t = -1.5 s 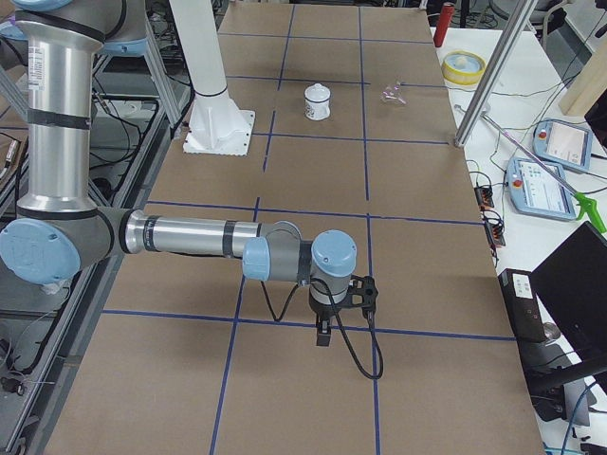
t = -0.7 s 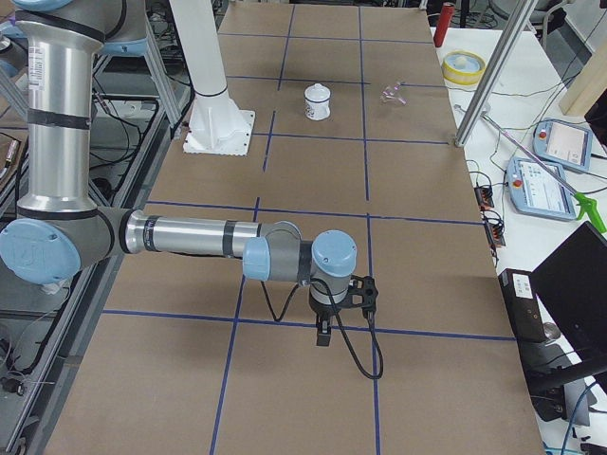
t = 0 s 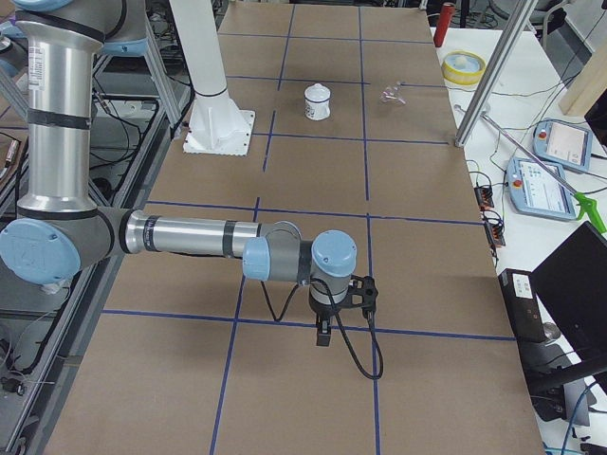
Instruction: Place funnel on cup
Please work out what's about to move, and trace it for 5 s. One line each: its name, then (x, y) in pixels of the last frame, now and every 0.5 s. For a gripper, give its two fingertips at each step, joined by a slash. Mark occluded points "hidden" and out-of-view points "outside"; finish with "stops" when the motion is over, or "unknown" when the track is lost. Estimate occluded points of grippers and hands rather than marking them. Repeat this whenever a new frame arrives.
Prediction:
robot's left gripper: outside (366, 12)/(363, 18) (353, 43)/(356, 52) (329, 70)/(334, 81) (317, 83)/(321, 93) (315, 85)/(319, 95) (315, 85)/(319, 95) (315, 86)/(319, 96) (315, 88)/(319, 96) stops

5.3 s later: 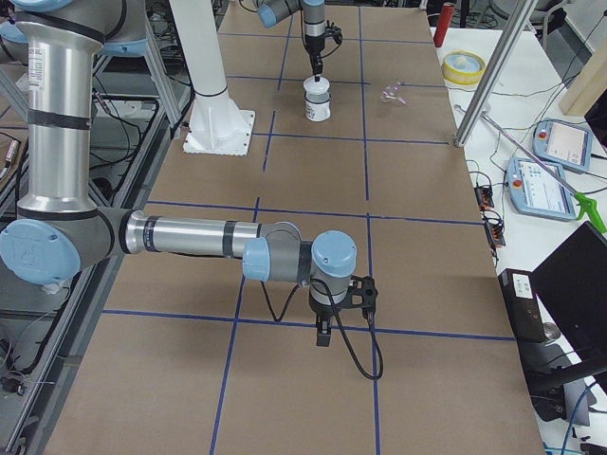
white cup lid with knob: (316, 84) (312, 62) (314, 68) (319, 79) (321, 85) stops
robot's left gripper: (314, 80)/(315, 84) (310, 55)/(311, 59) (314, 66)/(313, 70) (318, 82)/(318, 85) (318, 83)/(318, 87) (320, 79)/(319, 86) (340, 58)/(343, 65) (362, 56)/(375, 53) (377, 73)/(390, 66) (380, 83)/(393, 76) (386, 90)/(400, 83)

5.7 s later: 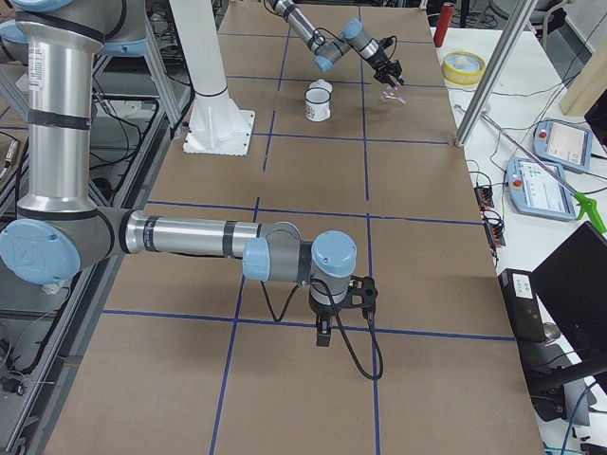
clear funnel: (392, 94) (392, 92) (394, 82) (397, 71) (373, 63) (343, 57) (321, 63) (313, 79) (314, 86) (315, 93) (316, 95)
robot's left gripper: (392, 90)/(400, 86) (396, 89)/(398, 87) (403, 80)/(403, 80) (405, 64)/(405, 63) (384, 51)/(384, 50) (352, 54)/(352, 54) (327, 72)/(327, 73) (320, 91)/(320, 92) (323, 101)/(323, 102) stops

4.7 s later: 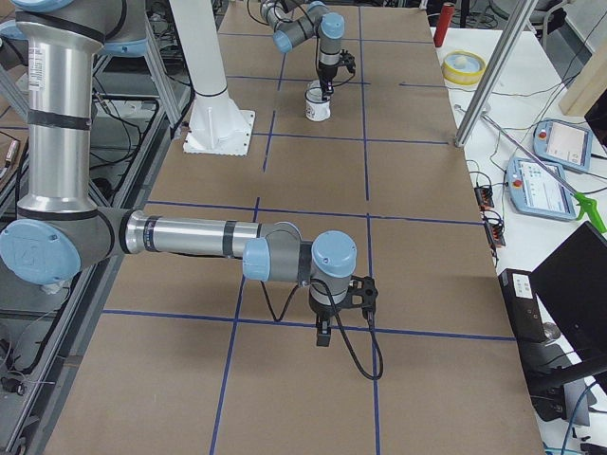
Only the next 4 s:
robot's left gripper: (322, 103)/(322, 103) (321, 101)/(323, 105) (322, 81)/(326, 93) (341, 37)/(340, 48) outside/(347, 5) outside outside stops

